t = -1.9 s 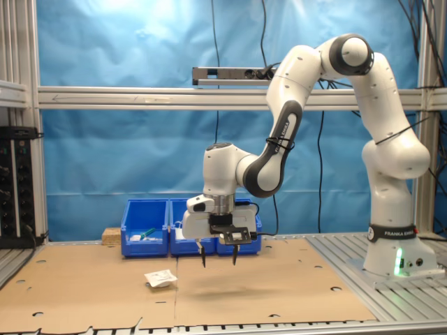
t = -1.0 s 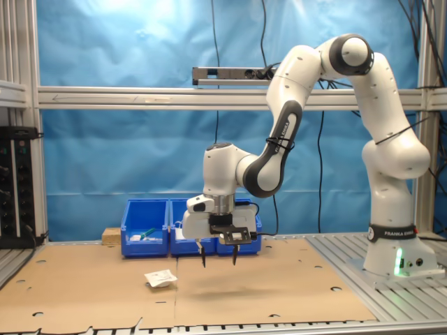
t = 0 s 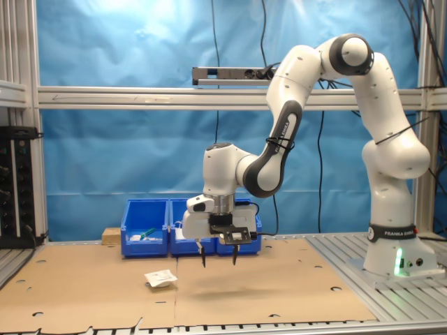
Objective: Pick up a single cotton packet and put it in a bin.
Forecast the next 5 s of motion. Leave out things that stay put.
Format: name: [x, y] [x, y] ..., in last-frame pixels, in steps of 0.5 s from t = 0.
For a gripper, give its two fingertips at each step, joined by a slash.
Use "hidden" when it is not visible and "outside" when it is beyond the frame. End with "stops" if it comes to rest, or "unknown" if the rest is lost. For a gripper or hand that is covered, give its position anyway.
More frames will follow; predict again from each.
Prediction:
gripper: [205, 266]/[233, 264] [205, 266]/[233, 264] [205, 266]/[233, 264] [205, 266]/[233, 264] [205, 266]/[233, 264] [205, 266]/[233, 264] [205, 266]/[233, 264] [203, 262]/[231, 260] [197, 241]/[226, 241] [185, 217]/[214, 218] [177, 206]/[206, 207]

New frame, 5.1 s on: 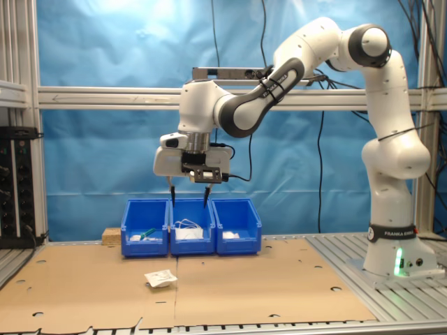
gripper: [174, 206]/[203, 207] [169, 210]/[198, 210] [161, 219]/[190, 217] [154, 235]/[182, 229] [151, 251]/[178, 243] [150, 270]/[176, 261] [146, 278]/[172, 269] [144, 274]/[170, 265] [144, 273]/[170, 265] [145, 275]/[171, 266] [149, 282]/[174, 273]

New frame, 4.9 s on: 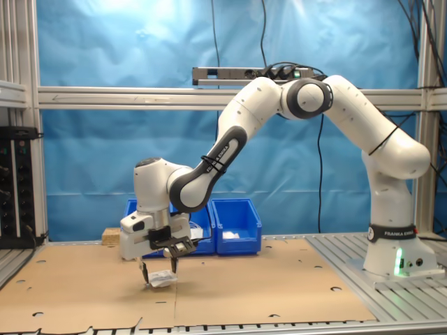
white cotton packet: [161, 278] [162, 278] [162, 278] [162, 278] [162, 278] [163, 275] [163, 272] [163, 271] [164, 269] [162, 238] [179, 209]
gripper: [148, 281]/[173, 272] [150, 284]/[175, 275] [150, 284]/[175, 275] [150, 284]/[175, 275] [150, 284]/[175, 275] [152, 283]/[173, 275] [161, 280]/[165, 279] [161, 280]/[164, 279] [161, 279]/[164, 278] [158, 249]/[162, 248] [170, 215]/[174, 214]

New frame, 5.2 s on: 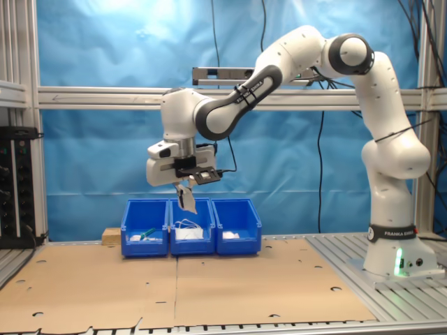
white cotton packet: [187, 199] [214, 190] [221, 185] [227, 180] [230, 177] [230, 177] [230, 183] [231, 212] [232, 231] stops
gripper: [182, 208]/[186, 207] [211, 198]/[214, 197] [226, 188]/[229, 187] [229, 184]/[231, 183] [229, 185]/[232, 184] [228, 185]/[231, 184] [228, 185]/[231, 184] [228, 185]/[230, 184] [222, 186]/[236, 182] [219, 187]/[239, 181] [219, 187]/[240, 181]

